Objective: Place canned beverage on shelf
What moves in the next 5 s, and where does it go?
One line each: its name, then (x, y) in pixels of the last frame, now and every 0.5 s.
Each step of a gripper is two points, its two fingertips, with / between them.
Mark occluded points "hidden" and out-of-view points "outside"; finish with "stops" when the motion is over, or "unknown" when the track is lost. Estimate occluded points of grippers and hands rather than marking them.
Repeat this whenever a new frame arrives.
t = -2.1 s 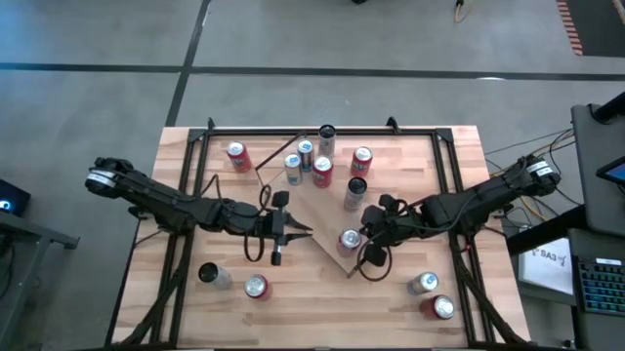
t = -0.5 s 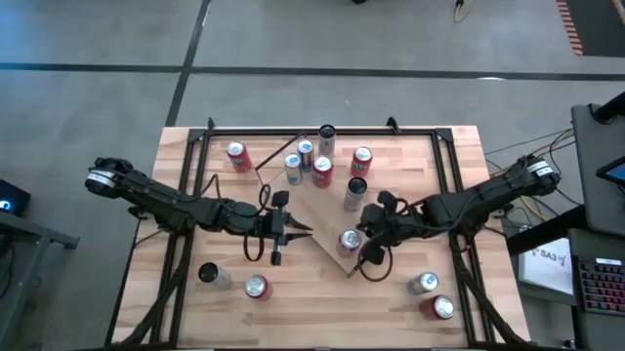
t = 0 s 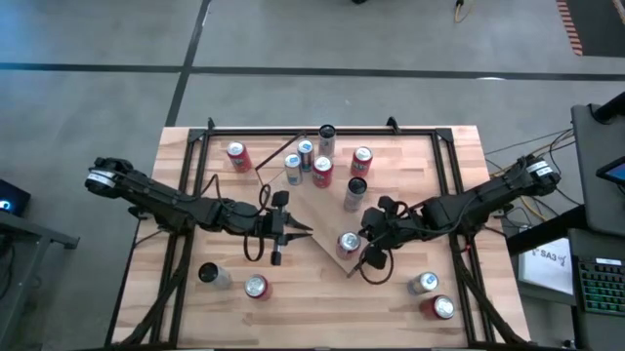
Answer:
robot's right gripper: (358, 234)/(358, 234) (359, 236)/(359, 236) (360, 232)/(360, 232) (343, 236)/(343, 236) (340, 240)/(340, 240) (341, 240)/(341, 240) (343, 238)/(343, 238) (344, 237)/(344, 237) (345, 236)/(345, 236) (344, 235)/(344, 235) (342, 227)/(342, 227)

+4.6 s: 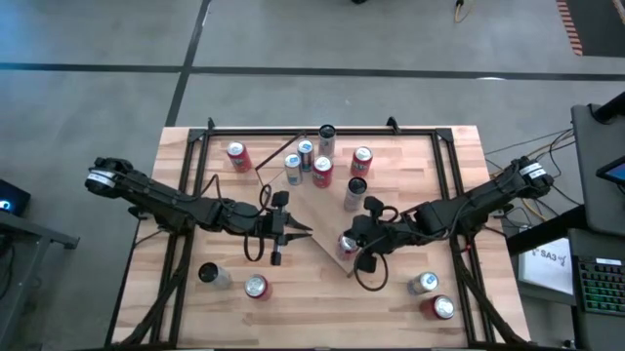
robot's left gripper: (312, 231)/(312, 234) (313, 233)/(313, 235) (324, 239)/(323, 242) (330, 229)/(330, 232) (331, 228)/(331, 230) (331, 227)/(331, 230) (335, 228)/(335, 231) (340, 229)/(340, 231) stops
robot's right gripper: (343, 235)/(343, 235) (341, 227)/(341, 227) (347, 233)/(347, 233) (356, 230)/(356, 230) stops

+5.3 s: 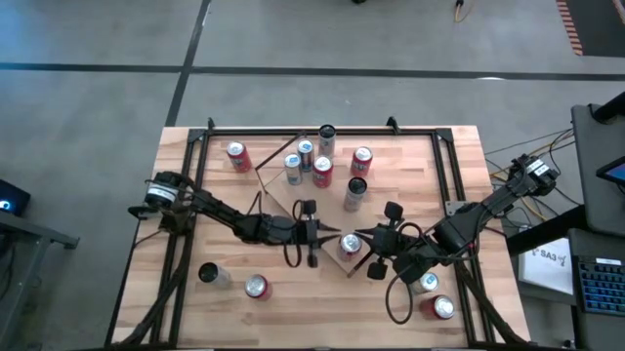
robot's left gripper: (340, 232)/(341, 234) (339, 226)/(340, 229) (328, 216)/(328, 219) (315, 211)/(315, 214) (314, 210)/(314, 213) (314, 210)/(314, 213) (314, 210)/(314, 213) (314, 210)/(314, 213) (314, 217)/(314, 219) (324, 236)/(324, 238) (335, 249)/(334, 251)

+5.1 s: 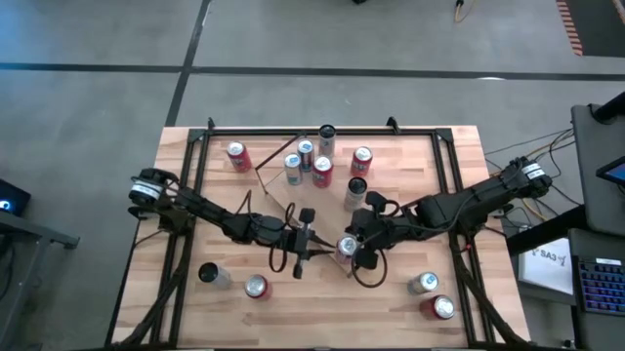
robot's left gripper: (335, 249)/(334, 252) (336, 252)/(335, 255) (341, 250)/(340, 253) (340, 247)/(339, 249) (339, 244)/(339, 247) (339, 244)/(339, 247) (339, 244)/(339, 247) (339, 244)/(339, 247) (337, 239)/(337, 242) (325, 235)/(324, 238) (296, 216)/(296, 219)
robot's right gripper: (346, 231)/(346, 231) (345, 231)/(345, 231) (345, 231)/(345, 231) (362, 229)/(362, 229) (357, 233)/(357, 233) (355, 235)/(355, 235) (356, 236)/(356, 236) (355, 237)/(355, 237) (356, 235)/(356, 235) (350, 231)/(350, 231) (345, 215)/(345, 215)

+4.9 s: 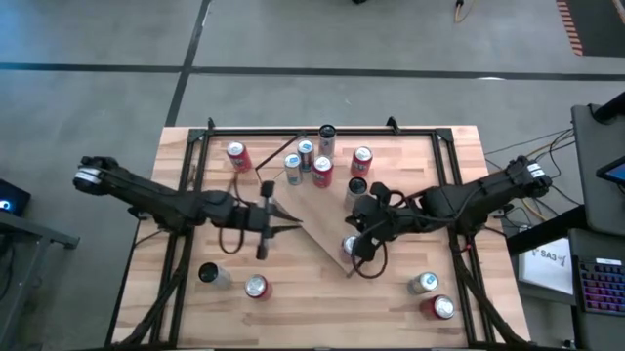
robot's left gripper: (302, 222)/(302, 225) (282, 196)/(282, 199) (277, 187)/(278, 190) (273, 178)/(274, 181) (265, 169)/(266, 171) stops
robot's right gripper: (346, 220)/(346, 220) (342, 183)/(342, 183) (345, 150)/(345, 150) (342, 130)/(342, 130) (327, 128)/(327, 128) (327, 132)/(327, 132) (324, 134)/(327, 131) (320, 132)/(337, 124) (316, 137)/(334, 129) (318, 137)/(334, 130) (321, 135)/(333, 130)

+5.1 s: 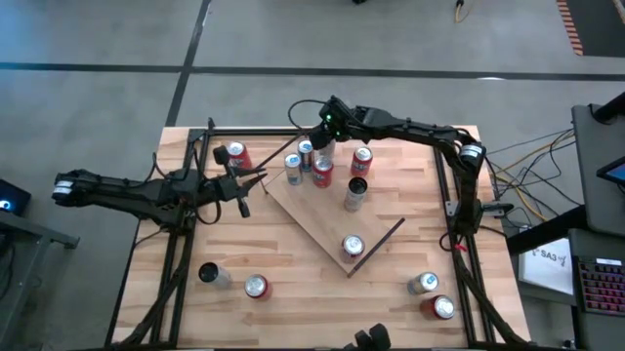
silver can with black top: (326, 140) (325, 123) (319, 116) (311, 124) (303, 159) (302, 192) hidden hidden hidden hidden hidden
robot's right gripper: (320, 133)/(333, 128) (321, 114)/(334, 108) (319, 107)/(332, 100) (313, 112)/(327, 103) (302, 151)/(312, 139) (301, 182)/(312, 172) (296, 199)/(310, 189) (299, 204)/(313, 195) (310, 206)/(325, 195) (314, 205)/(327, 194) (317, 202)/(331, 191)

